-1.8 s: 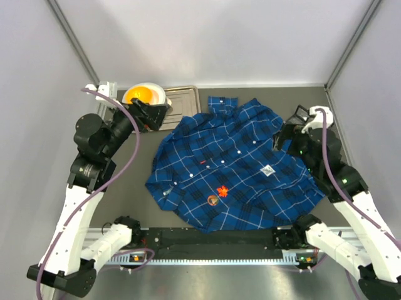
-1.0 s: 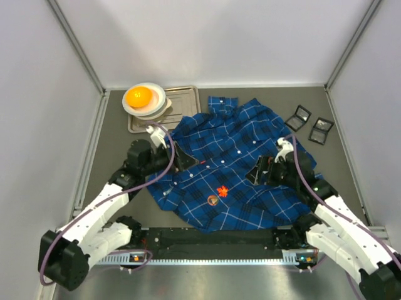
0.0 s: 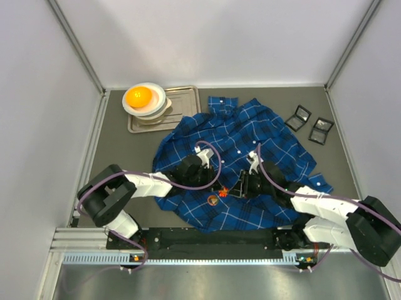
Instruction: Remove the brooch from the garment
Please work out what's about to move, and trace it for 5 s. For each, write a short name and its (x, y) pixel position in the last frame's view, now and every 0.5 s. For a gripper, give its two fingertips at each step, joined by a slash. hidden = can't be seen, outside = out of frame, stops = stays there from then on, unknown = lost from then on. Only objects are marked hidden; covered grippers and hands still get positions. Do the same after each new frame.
left gripper: (221, 187)/(213, 191) (221, 187)/(213, 191) (220, 187)/(212, 191) (220, 187)/(212, 191) (219, 186)/(212, 191) (218, 184)/(209, 190) (217, 189)/(211, 196) (216, 193)/(210, 201) (217, 193)/(210, 201) (218, 190)/(210, 196) (218, 188)/(210, 193)
right gripper: (237, 197)/(228, 193) (232, 197)/(226, 193) (228, 195)/(222, 192) (228, 194)/(222, 191) (228, 195)/(221, 191) (224, 194)/(218, 190) (224, 194)/(218, 190) (224, 194)/(219, 190) (230, 194)/(223, 190) stops

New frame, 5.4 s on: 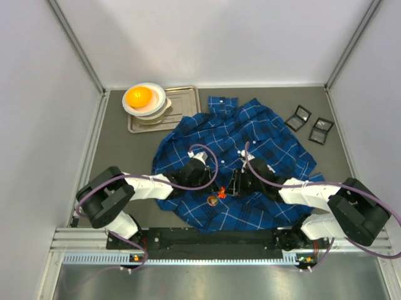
left gripper: (219, 189)/(210, 193) (218, 189)/(210, 193) (218, 189)/(209, 193) (219, 189)/(208, 194) (219, 190)/(210, 194) (220, 193)/(211, 197) (220, 196)/(213, 200) (221, 196)/(213, 200) (221, 196)/(213, 200) (221, 196)/(213, 200) (223, 191)/(211, 196)
right gripper: (231, 196)/(225, 191) (232, 193)/(225, 190) (231, 197)/(225, 189) (230, 202)/(225, 189) (229, 198)/(224, 189) (228, 195)/(222, 189) (228, 193)/(222, 189) (229, 192)/(222, 188) (228, 190)/(222, 187) (228, 191)/(221, 187) (237, 188)/(230, 183)

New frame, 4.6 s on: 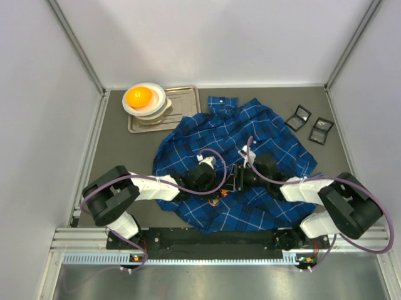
left gripper: (221, 196)/(213, 200) (224, 189)/(211, 195) (227, 183)/(208, 189) (231, 182)/(211, 192) (231, 182)/(215, 192) (229, 184)/(219, 191) (227, 186)/(221, 190) (226, 188)/(221, 190) (223, 188)/(215, 192) (224, 188)/(212, 194) (224, 188)/(211, 194)
right gripper: (228, 191)/(221, 187) (240, 187)/(233, 182) (252, 183)/(245, 176) (254, 186)/(247, 178) (254, 189)/(247, 180) (255, 191)/(247, 182) (255, 193)/(247, 183) (250, 196)/(240, 189) (242, 195)/(232, 190) (235, 194)/(227, 191) (231, 192)/(225, 188)

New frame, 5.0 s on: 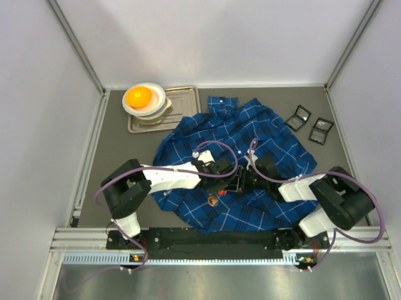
left gripper: (224, 188)/(211, 194) (223, 188)/(211, 194) (218, 185)/(199, 198) (221, 178)/(203, 196) (221, 180)/(211, 191) (221, 181)/(212, 190) (223, 176)/(204, 191) (215, 181)/(199, 195) (209, 188)/(194, 197) (206, 190)/(190, 199) (204, 189)/(186, 198)
right gripper: (231, 192)/(225, 188) (230, 190)/(224, 187) (225, 189)/(221, 185) (224, 189)/(221, 184) (224, 190)/(221, 185) (224, 190)/(221, 186) (224, 192)/(221, 188) (224, 191)/(222, 188) (223, 193)/(222, 190) (221, 195)/(220, 192) (219, 195)/(218, 191)

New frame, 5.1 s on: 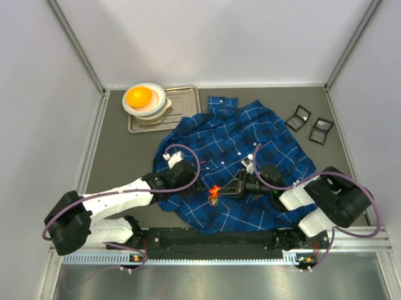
red maple leaf brooch: (214, 191) (211, 197) (207, 189) (213, 188) (219, 186) (220, 186) (220, 186) (221, 186) hidden hidden (227, 198)
left gripper: (203, 188)/(185, 198) (203, 188)/(182, 198) (202, 185)/(184, 195) (205, 182)/(189, 194) (211, 173)/(206, 190) (210, 176)/(211, 191) (215, 182)/(216, 192) (218, 186)/(217, 192) (220, 196)/(219, 201) (223, 197)/(221, 201) (225, 196)/(222, 200)
right gripper: (219, 194)/(217, 191) (216, 200)/(214, 197) (212, 192)/(211, 189) (218, 191)/(217, 188) (224, 189)/(223, 187) (226, 189)/(224, 186) (225, 189)/(223, 186) (227, 188)/(225, 185) (233, 186)/(230, 183) (233, 193)/(230, 189) (232, 200)/(230, 196)

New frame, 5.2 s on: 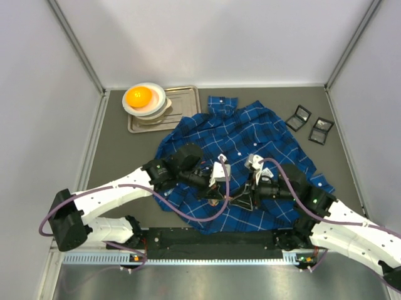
red maple leaf brooch: (227, 198) (228, 195) (230, 193) (231, 193) (231, 193) (232, 192) stops
left gripper: (226, 196)/(223, 199) (226, 193)/(223, 196) (226, 191)/(223, 194) (226, 190)/(223, 192) (227, 190)/(225, 193) stops
right gripper: (231, 203)/(229, 199) (231, 197)/(229, 194) (233, 195)/(232, 192) (234, 194)/(233, 191) (234, 194)/(233, 191) (234, 194)/(233, 191) (233, 195)/(232, 191) stops

